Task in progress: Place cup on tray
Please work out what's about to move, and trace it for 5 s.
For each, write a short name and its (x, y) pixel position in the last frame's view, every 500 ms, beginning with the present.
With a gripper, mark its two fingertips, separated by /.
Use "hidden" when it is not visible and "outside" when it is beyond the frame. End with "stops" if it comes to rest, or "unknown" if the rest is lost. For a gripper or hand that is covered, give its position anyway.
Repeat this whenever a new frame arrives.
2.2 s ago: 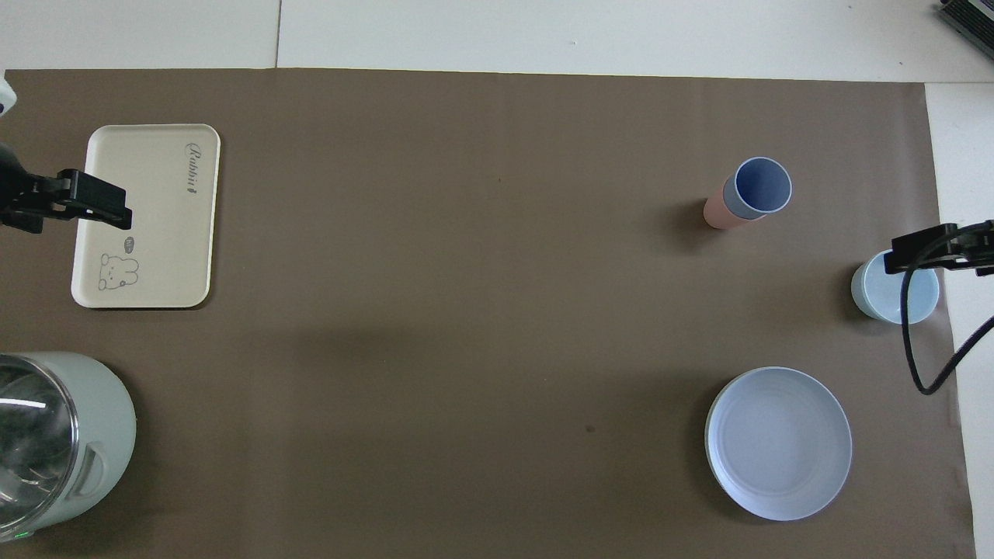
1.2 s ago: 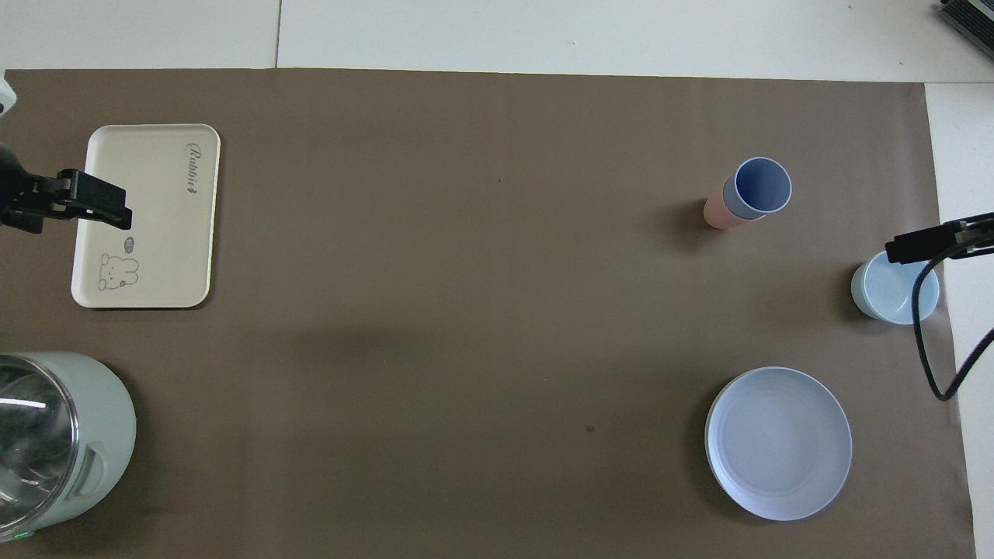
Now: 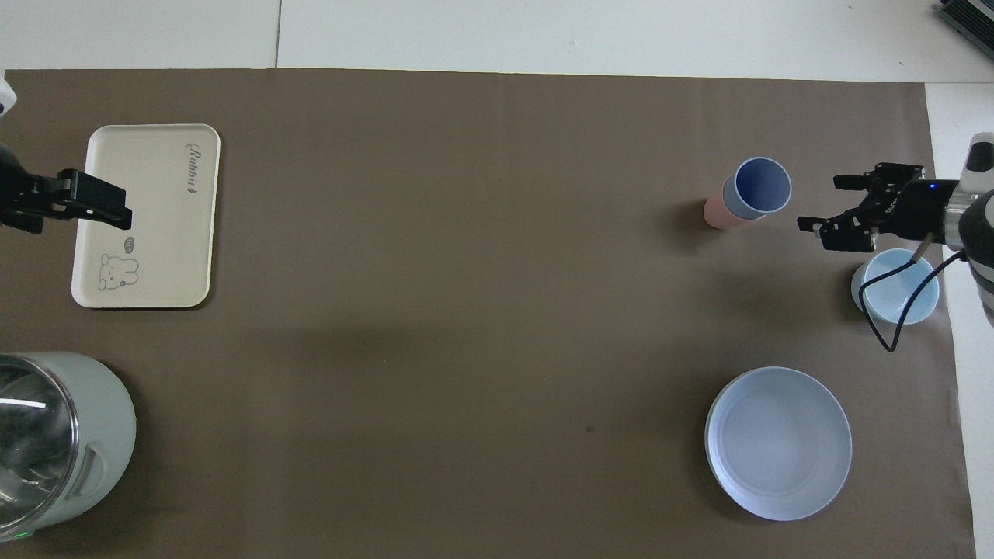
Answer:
blue ribbed cup: (752, 191) (752, 191) (748, 189) (745, 190) (744, 194) (743, 194) (741, 194) (740, 174) (705, 133) (601, 141) (523, 170)
pink cup: (738, 202) (738, 202) (733, 202) (730, 203) (730, 205) (729, 205) (727, 205) (725, 188) (694, 158) (595, 160) (522, 188)
robot's left gripper: (123, 219)/(38, 224) (123, 219)/(38, 224) (123, 219)/(38, 224) (123, 219)/(38, 224) (123, 219)/(38, 224) (123, 219)/(38, 224) (123, 219)/(38, 224) (123, 219)/(38, 224) (125, 219)/(41, 224) (166, 198)/(85, 205) (329, 129)/(263, 161)
robot's right gripper: (836, 182)/(802, 220) (795, 185)/(768, 224) (766, 181)/(740, 220) (751, 187)/(728, 227) (742, 189)/(720, 231) (732, 183)/(710, 226) (728, 184)/(709, 222) (733, 165)/(712, 201) (699, 139)/(666, 169) (586, 159)/(543, 184) (549, 183)/(502, 208)

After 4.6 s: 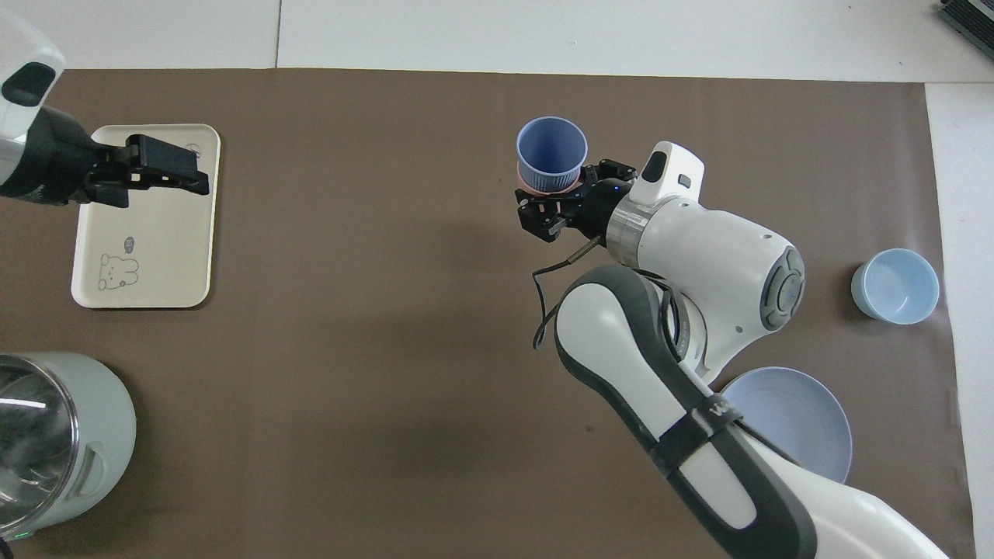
blue ribbed cup: (550, 158) (512, 175) (475, 201) (477, 196) (481, 193) (481, 194) (464, 177) (411, 143) (184, 129) (94, 186) (98, 207)
pink cup: (547, 177) (512, 192) (480, 217) (481, 213) (485, 210) (485, 211) (487, 210) (490, 209) (569, 147) (644, 121) (701, 129)
robot's left gripper: (200, 184)/(124, 197) (367, 106)/(306, 143) (449, 98)/(398, 138) (465, 155)/(414, 180) (478, 206)/(439, 219) (460, 206)/(452, 209) (450, 195)/(446, 196) (316, 132)/(313, 134) (119, 130)/(114, 131) (58, 192)/(54, 193) (72, 208)/(55, 212)
robot's right gripper: (566, 169)/(522, 194) (544, 187)/(495, 211) (514, 213)/(463, 236) (516, 209)/(465, 232) (518, 207)/(467, 231) (518, 208)/(467, 232) (519, 206)/(468, 230) (528, 201)/(477, 224) (612, 128)/(560, 150) (662, 111)/(615, 134) (725, 119)/(688, 147)

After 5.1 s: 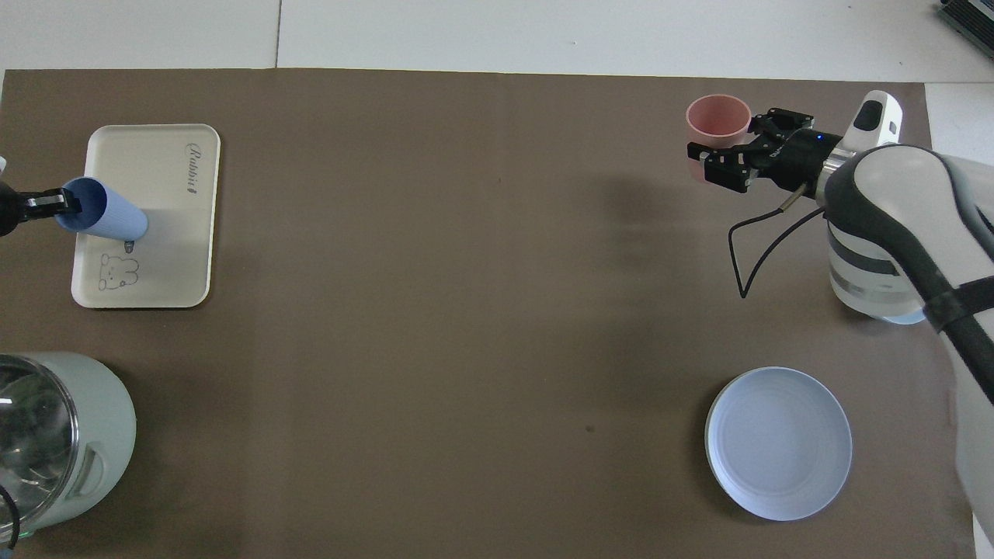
pink cup: (714, 132) (741, 158) (746, 185) (744, 204) (740, 214) stops
robot's left gripper: (71, 201)/(44, 206) (104, 167)/(38, 174) (123, 174)/(40, 178) (97, 253)/(8, 259) (97, 234)/(8, 239) (96, 216)/(7, 221) (97, 211)/(7, 215) (101, 201)/(11, 204) (108, 195)/(21, 198) (121, 214)/(36, 217) (121, 216)/(35, 219)
robot's right gripper: (736, 122)/(701, 151) (742, 146)/(719, 179) (745, 164)/(727, 203) (744, 184)/(727, 223) (737, 192)/(720, 231) (741, 189)/(722, 234) (753, 172)/(733, 218) (785, 147)/(755, 187) (833, 148)/(778, 173) (882, 189)/(808, 197) (980, 263)/(895, 263)

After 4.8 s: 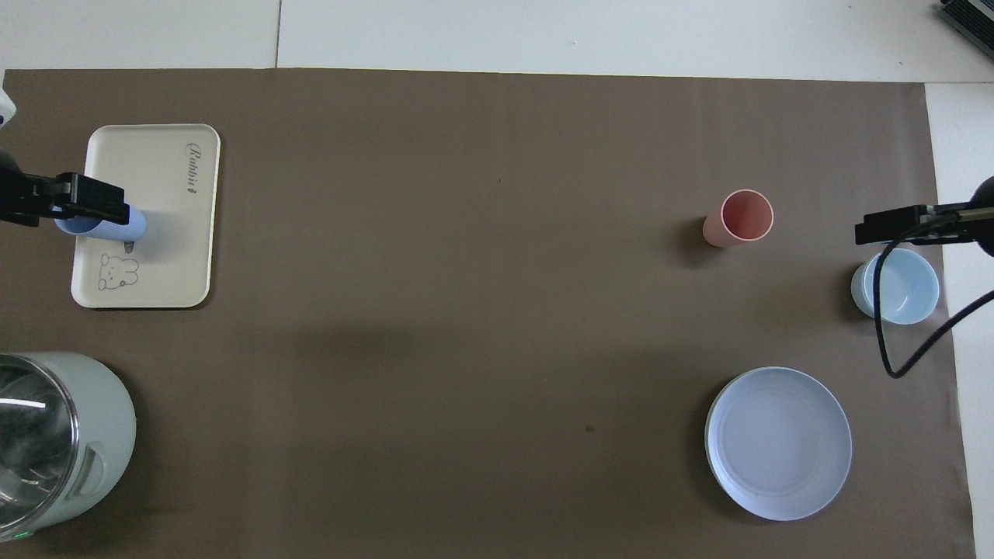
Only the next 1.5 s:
robot's right gripper: (947, 236)/(866, 237) (986, 273)/(900, 270) (970, 276)/(882, 276) (972, 278)/(883, 277)

